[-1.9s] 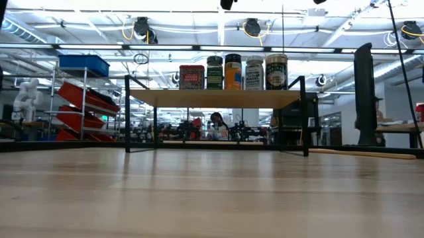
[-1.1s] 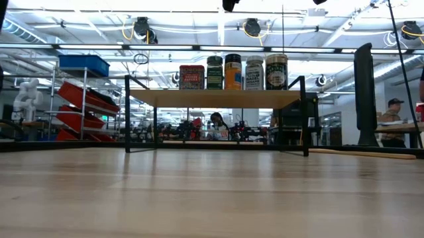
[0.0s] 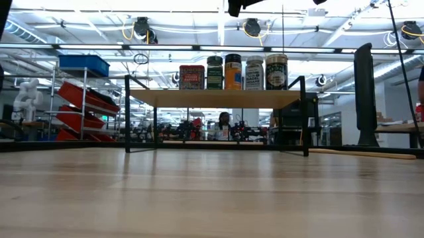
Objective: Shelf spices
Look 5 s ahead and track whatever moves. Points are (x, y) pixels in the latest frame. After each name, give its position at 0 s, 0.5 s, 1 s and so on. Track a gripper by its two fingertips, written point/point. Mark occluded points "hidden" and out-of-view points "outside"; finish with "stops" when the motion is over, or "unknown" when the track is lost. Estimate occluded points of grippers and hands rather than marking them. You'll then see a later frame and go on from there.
small glass spice jar: hidden hidden hidden hidden hidden (199, 14) (185, 23) (172, 43) (168, 64) (168, 75) (169, 81)
robot's left gripper: outside outside outside outside outside outside (184, 29)/(190, 28) (174, 44)/(179, 40) (167, 67)/(171, 64) (170, 80)/(174, 78) (171, 83)/(175, 80)

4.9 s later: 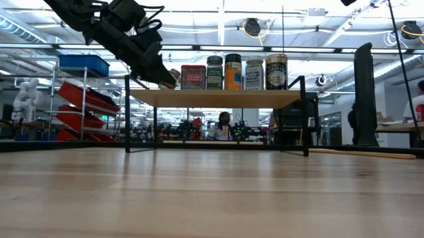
robot's left gripper: (170, 85)/(174, 82) (170, 84)/(174, 82) (167, 88)/(171, 85) (167, 88)/(172, 85) (166, 75)/(171, 70) (148, 73)/(152, 69) (152, 86)/(154, 84) (159, 85)/(161, 84) (157, 83)/(159, 83) (157, 85)/(160, 85) (159, 86)/(162, 86)

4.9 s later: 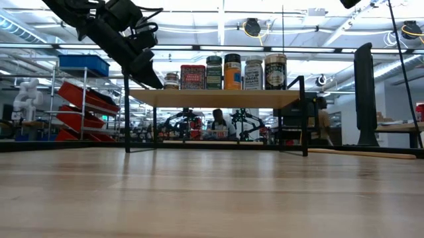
robot's left gripper: (160, 87)/(162, 87) (151, 60)/(153, 58) (145, 21)/(145, 20) (135, 9)/(135, 9) (132, 46)/(132, 46) (129, 56)/(129, 56) (119, 66)/(119, 66) (111, 58)/(111, 58) (107, 64)/(107, 64) (102, 52)/(102, 52) (103, 53)/(103, 52)
robot's right gripper: outside outside outside (329, 0)/(329, 0) (339, 52)/(339, 52) (344, 66)/(344, 66) (345, 68)/(345, 68) (345, 68)/(345, 68) (345, 68)/(345, 68) (356, 65)/(356, 65) (362, 42)/(362, 42)

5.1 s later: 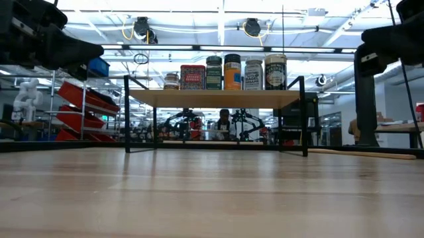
robot's right gripper: (363, 38)/(363, 38) (347, 50)/(347, 50) (345, 51)/(345, 51) (344, 55)/(344, 55) stops

